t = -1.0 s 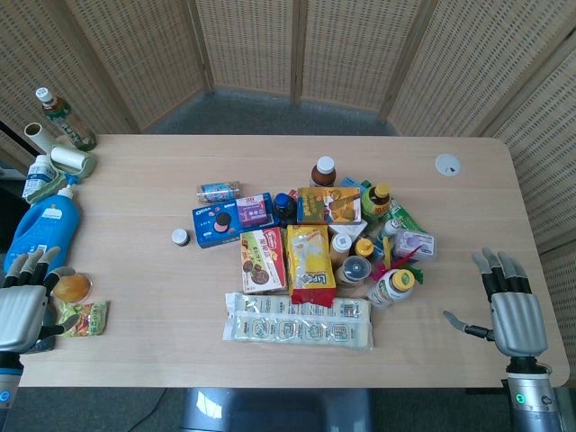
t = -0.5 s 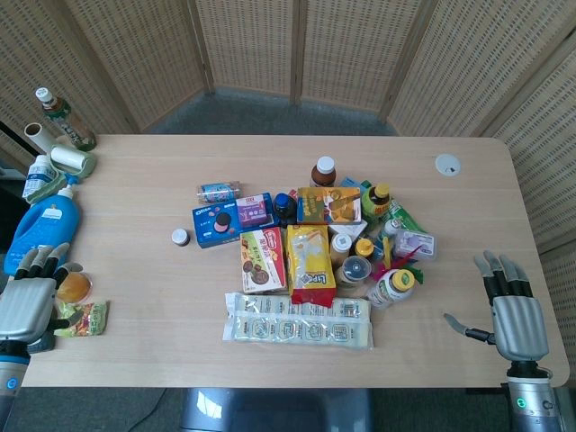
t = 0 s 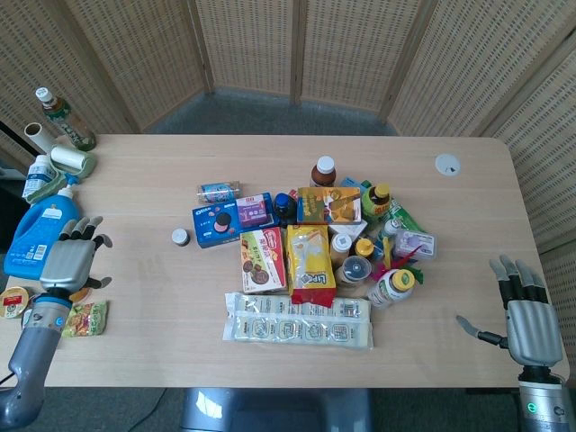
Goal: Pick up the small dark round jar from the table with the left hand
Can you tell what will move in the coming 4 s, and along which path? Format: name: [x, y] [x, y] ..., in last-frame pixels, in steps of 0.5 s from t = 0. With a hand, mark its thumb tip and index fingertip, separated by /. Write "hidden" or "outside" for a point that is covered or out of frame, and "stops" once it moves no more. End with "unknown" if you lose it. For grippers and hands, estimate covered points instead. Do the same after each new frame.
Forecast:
small dark round jar: [181, 237] [181, 237] [181, 237] [181, 237] [181, 237] [180, 237] [178, 233] [172, 217] [156, 203]
left robot hand: [110, 279]/[111, 246] [140, 260]/[145, 224] [165, 252]/[171, 221] [183, 250]/[187, 222] [182, 249]/[184, 226] [183, 247]/[183, 228] [181, 243]/[180, 224] [176, 227]/[174, 207] [162, 214]/[157, 191]
right robot hand: [457, 317]/[491, 261] [473, 320]/[511, 266] [485, 323]/[526, 271] [492, 324]/[534, 273] [494, 325]/[538, 275] [494, 326]/[538, 275] [488, 324]/[530, 273] [468, 319]/[504, 267] [463, 319]/[498, 267]

